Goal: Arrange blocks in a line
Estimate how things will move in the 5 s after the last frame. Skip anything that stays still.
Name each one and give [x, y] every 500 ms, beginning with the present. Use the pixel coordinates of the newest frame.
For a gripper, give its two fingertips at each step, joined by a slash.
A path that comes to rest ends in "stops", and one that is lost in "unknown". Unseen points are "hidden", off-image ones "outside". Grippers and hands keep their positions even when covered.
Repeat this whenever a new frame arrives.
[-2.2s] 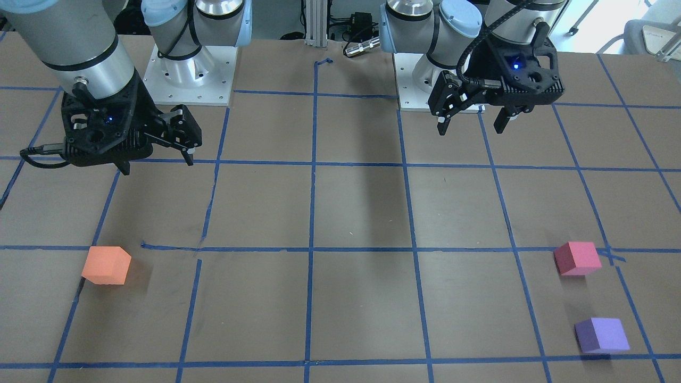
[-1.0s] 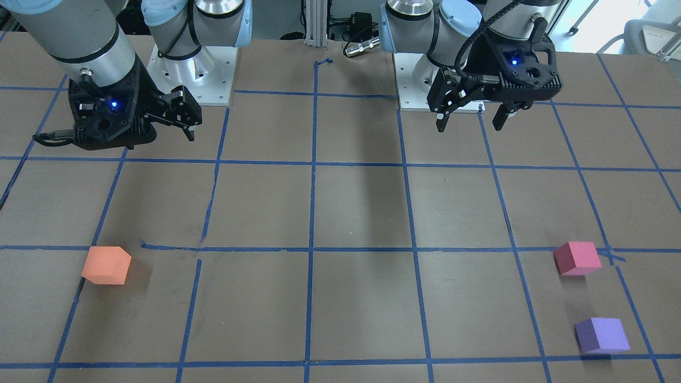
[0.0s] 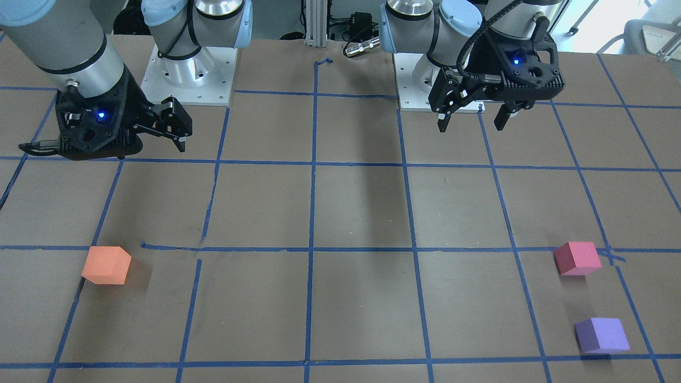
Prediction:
orange block: [106, 265] [106, 265] [106, 265] [106, 265] [106, 265] [106, 265] [106, 265] [104, 264] [101, 263] [106, 263] [144, 262]
robot's right gripper: [181, 148]/[125, 154] [145, 190]/[89, 191] [119, 216]/[70, 214] [117, 241]/[71, 238] [108, 263]/[64, 263] [109, 263]/[66, 264] [114, 261]/[70, 262] [123, 261]/[81, 265] [132, 268]/[98, 273] [108, 267]/[81, 270] [134, 256]/[104, 256]

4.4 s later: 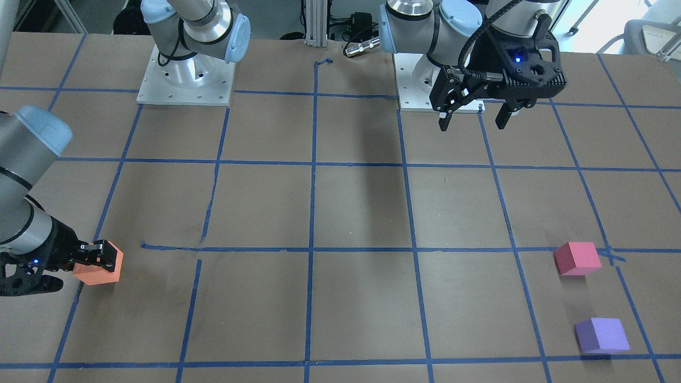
orange block: [99, 263] [137, 262] [174, 261] [234, 266] [300, 273] [345, 278] stops
robot's right gripper: [113, 268]/[87, 271] [117, 256]/[87, 257] [215, 263]/[185, 265] [303, 277]/[275, 282] [344, 287]/[318, 291] [357, 281]/[333, 285] [360, 278]/[333, 283] [368, 272]/[326, 279] [339, 255]/[292, 270] [247, 210]/[193, 230] [199, 195]/[140, 210]

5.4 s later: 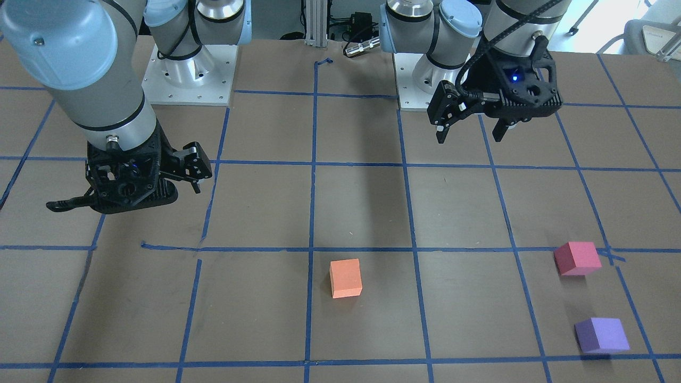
orange block: [345, 278] [345, 278] [345, 278] [346, 278] [346, 278] [357, 281] [388, 287] [422, 293] [473, 294] [525, 295] [559, 296]
robot's left gripper: [492, 139]/[441, 141] [468, 214]/[420, 214] [408, 264]/[364, 268] [371, 276]/[329, 280] [364, 277]/[323, 281] [368, 279]/[337, 284] [367, 283]/[347, 286] [436, 297]/[414, 299] [509, 311]/[489, 312] [558, 303]/[537, 302] [571, 304]/[550, 302]
robot's right gripper: [195, 190]/[137, 200] [194, 176]/[138, 173] [192, 161]/[134, 158] [203, 148]/[146, 152] [205, 142]/[151, 145] [204, 140]/[149, 146] [203, 136]/[147, 141] [201, 127]/[146, 132] [201, 120]/[147, 123] stops

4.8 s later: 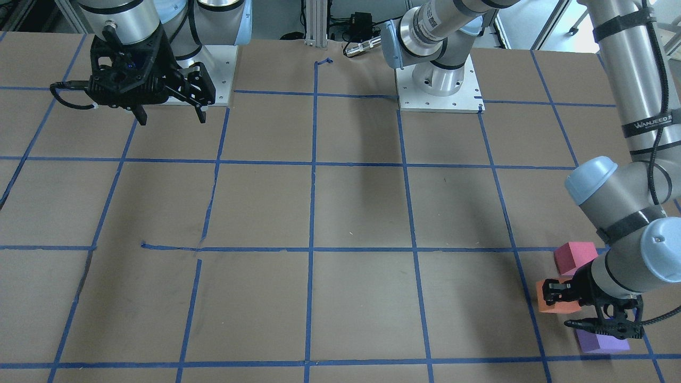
orange block: [558, 296] [562, 298] [574, 296] [586, 295] stops
robot's left gripper: [569, 303]/[548, 301] [574, 305]/[553, 302] [593, 303]/[572, 301] [599, 302]/[579, 301] [602, 302]/[581, 301] [600, 303]/[580, 302] [599, 303]/[579, 301] [605, 302]/[572, 299] [624, 299]/[581, 296] [628, 242]/[582, 238] [593, 173]/[538, 171]
robot's right gripper: [202, 120]/[147, 122] [201, 122]/[147, 123] [202, 122]/[147, 123] [202, 121]/[147, 123] [202, 121]/[148, 123] [201, 121]/[147, 123] [191, 125]/[136, 125] [182, 124]/[128, 124] stops

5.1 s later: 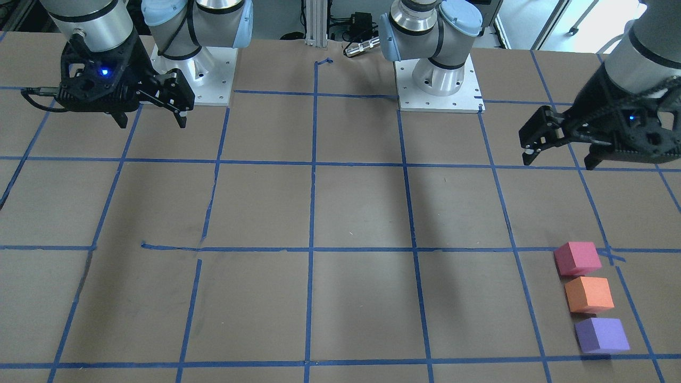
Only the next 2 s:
robot's left gripper: [582, 165]/[526, 161] [518, 139]/[463, 131] [485, 140]/[432, 142] stops

